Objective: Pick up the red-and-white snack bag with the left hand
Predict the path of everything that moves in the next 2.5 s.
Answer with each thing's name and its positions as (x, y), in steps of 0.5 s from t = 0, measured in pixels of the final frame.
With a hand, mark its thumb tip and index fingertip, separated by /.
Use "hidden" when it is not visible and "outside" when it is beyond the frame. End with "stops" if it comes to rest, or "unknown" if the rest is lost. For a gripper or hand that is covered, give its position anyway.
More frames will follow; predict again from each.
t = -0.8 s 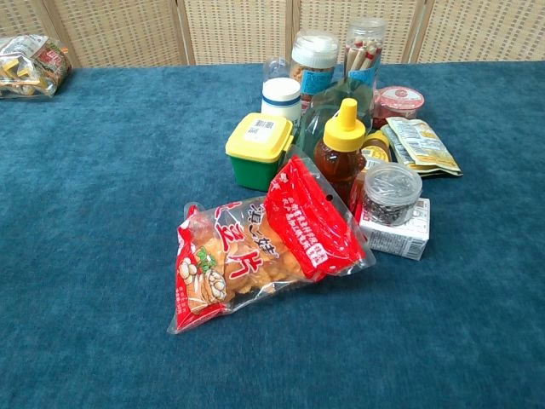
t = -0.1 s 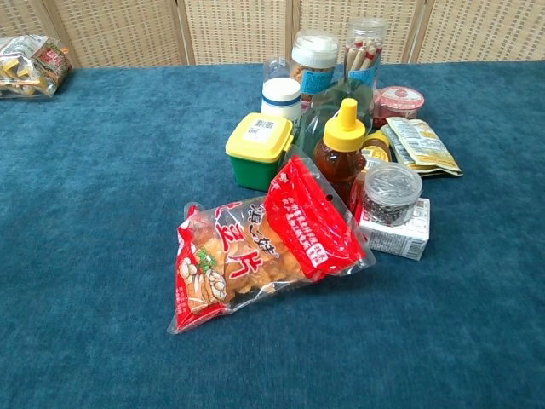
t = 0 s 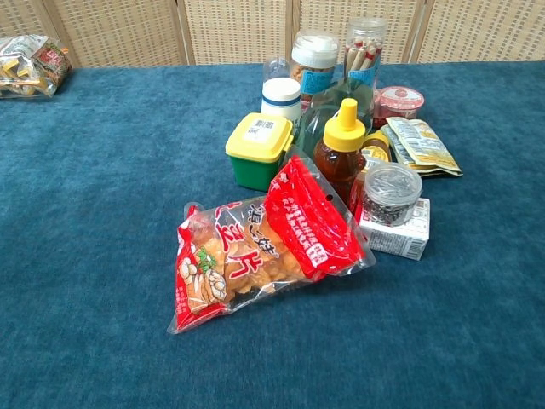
red-and-white snack bag: (267, 244) (267, 244) (267, 244) (231, 234) (175, 189) (66, 41)
left robot hand: outside (53, 255)/(125, 147) (169, 296)/(226, 191) (185, 257)/(201, 195) (168, 186)/(149, 159) (45, 26)/(21, 0)

